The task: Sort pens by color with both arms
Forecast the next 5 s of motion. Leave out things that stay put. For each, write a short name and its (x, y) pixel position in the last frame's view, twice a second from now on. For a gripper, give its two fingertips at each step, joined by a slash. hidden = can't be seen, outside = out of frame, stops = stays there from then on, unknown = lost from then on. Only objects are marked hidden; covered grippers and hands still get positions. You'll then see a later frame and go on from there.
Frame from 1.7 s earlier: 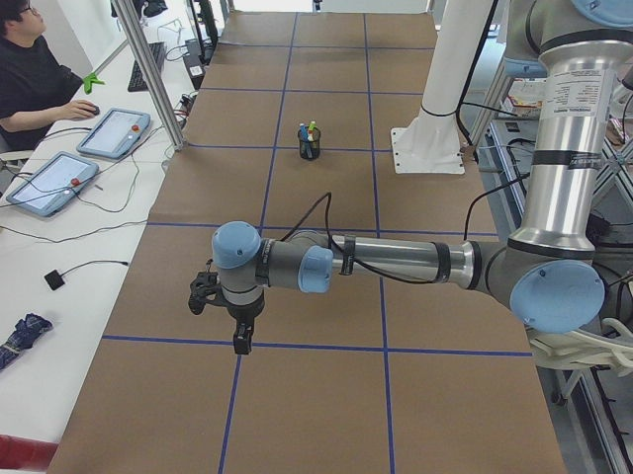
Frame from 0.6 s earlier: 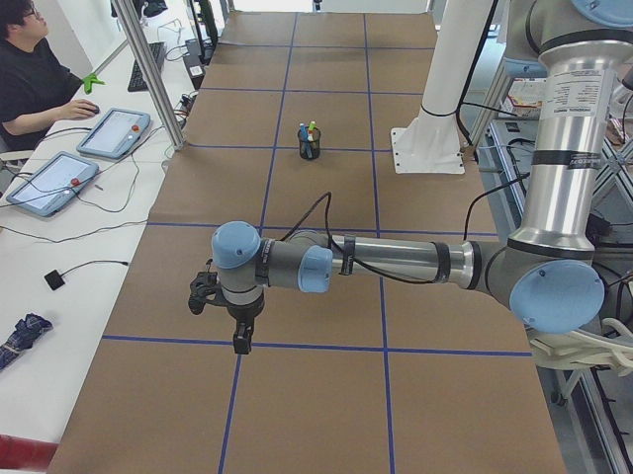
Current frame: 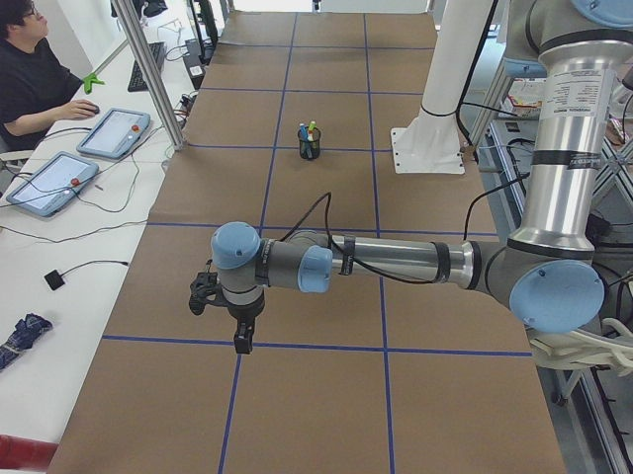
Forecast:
robot's left gripper: (248, 348)/(255, 313) (251, 343)/(257, 308) (251, 335)/(258, 300) (248, 338)/(256, 303) (247, 336)/(255, 302) (248, 335)/(256, 300) stops
robot's right gripper: (319, 11)/(320, 4) (316, 10)/(318, 2) (310, 7)/outside (304, 6)/outside (285, 9)/(287, 2) (278, 24)/(283, 19) (278, 55)/(284, 48) (287, 84)/(292, 78) (290, 101)/(294, 95) (294, 115)/(297, 108) (299, 123)/(301, 116)

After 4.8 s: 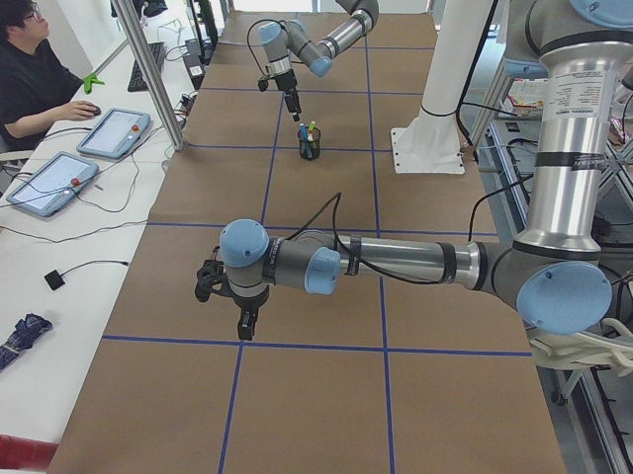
blue pen: (307, 140) (307, 140) (307, 140) (307, 140) (307, 140) (307, 140) (307, 139) (304, 134) (289, 109) (265, 91) (234, 80)
robot's right gripper: (298, 121)/(300, 114) (300, 125)/(301, 119) (302, 127)/(303, 122) (304, 128)/(304, 125) (302, 131)/(303, 128) (302, 131)/(303, 128) (303, 130)/(303, 127) (302, 126)/(302, 125) (292, 102)/(293, 102) (269, 74)/(269, 73) (238, 67)/(239, 66)

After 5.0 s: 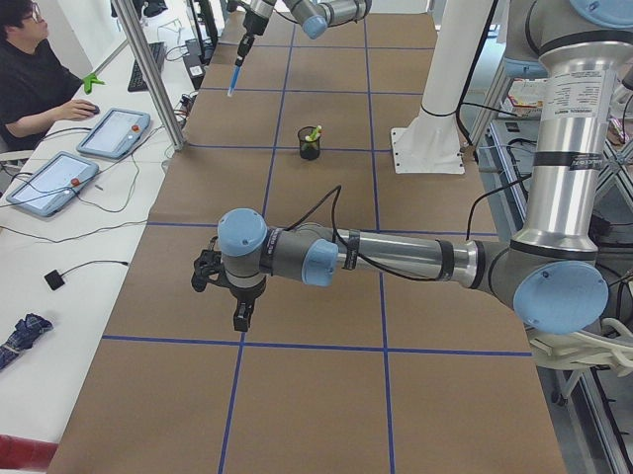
blue pen: (234, 79) (230, 89) (226, 98) (226, 105) (228, 110) (231, 115) (236, 124) (243, 134) stops
robot's left gripper: (246, 324)/(255, 290) (243, 319)/(253, 285) (241, 316)/(249, 283) (244, 316)/(251, 283) (245, 316)/(252, 283) (244, 315)/(251, 282) (244, 311)/(250, 278) (244, 311)/(251, 278) (239, 304)/(246, 271) (226, 250)/(236, 221) (255, 173)/(261, 149)
robot's right gripper: (240, 66)/(241, 65) (228, 80)/(230, 77) (233, 92)/(234, 90) (232, 99)/(233, 96) (236, 106)/(236, 103) (239, 112)/(240, 109) (241, 113)/(241, 110) (241, 114)/(243, 107) (241, 115)/(244, 102) (227, 94)/(230, 84) (226, 61)/(231, 55)

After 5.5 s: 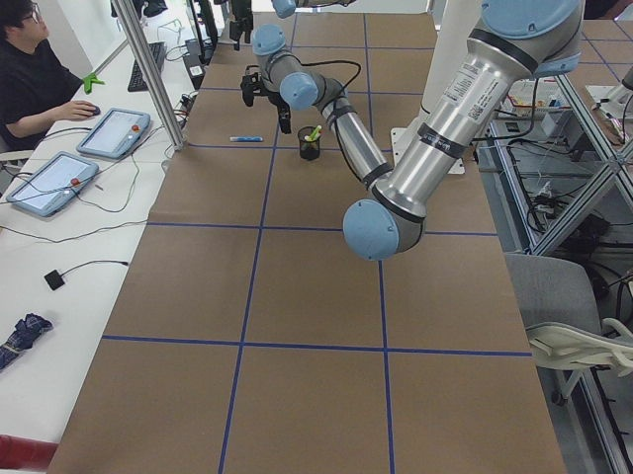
robot's left gripper: (287, 133)/(287, 109) (307, 129)/(304, 107) (317, 132)/(313, 110) (320, 135)/(316, 114) (318, 140)/(314, 121) (316, 141)/(312, 125) (316, 140)/(313, 125) (316, 139)/(314, 127) (317, 136)/(315, 127) (317, 133)/(316, 130) (318, 127)/(318, 126)
robot's right gripper: (238, 51)/(248, 45) (246, 54)/(256, 47) (250, 53)/(260, 46) stops

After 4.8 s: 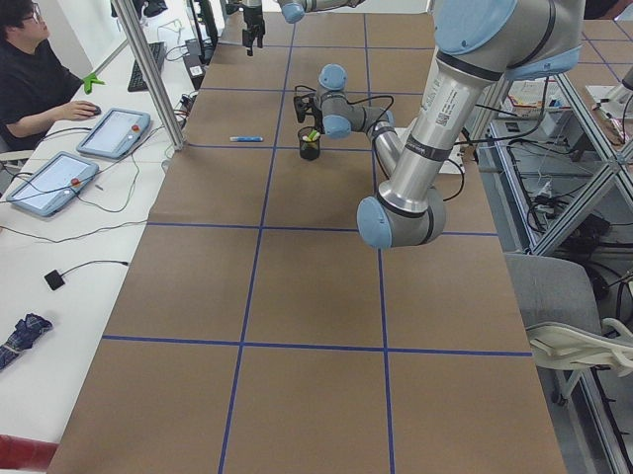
white marker with red cap: (312, 143) (312, 143) (312, 143) (312, 143) (312, 143) (312, 143) (312, 143) (312, 141) (313, 137) (311, 125) (307, 113)
robot's left gripper: (317, 130)/(317, 128) (319, 128)/(318, 125) (320, 138)/(316, 120) (319, 138)/(316, 128) (319, 138)/(316, 129) (320, 139)/(318, 130) (321, 138)/(319, 130) (321, 136)/(320, 131) (323, 128)/(322, 124) (323, 115)/(322, 111) (307, 108)/(305, 103)

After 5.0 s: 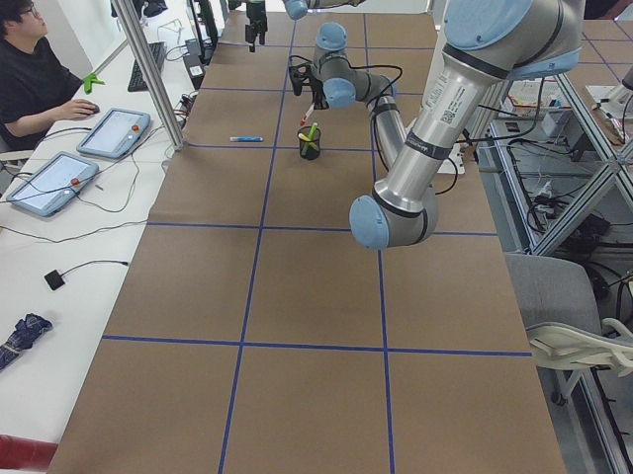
white marker with red cap: (309, 113) (281, 115) (253, 117) (241, 126) (240, 134) (242, 138) (244, 142) stops
robot's left gripper: (309, 108)/(308, 103) (275, 107)/(275, 103) (258, 116)/(257, 112) (252, 128)/(252, 124) (250, 135)/(250, 131) (250, 134)/(250, 130) (249, 135)/(248, 123) (239, 126)/(237, 104) (227, 138)/(227, 116) (220, 153)/(221, 130) (220, 159)/(221, 136)
robot's right gripper: (254, 53)/(263, 46) (254, 54)/(263, 47) (255, 55)/(263, 48) (255, 56)/(263, 48) (255, 56)/(263, 49) (255, 56)/(263, 49) (255, 57)/(263, 49) (255, 57)/(263, 50) (265, 62)/(271, 55) (289, 80)/(292, 74) (313, 105)/(311, 96)

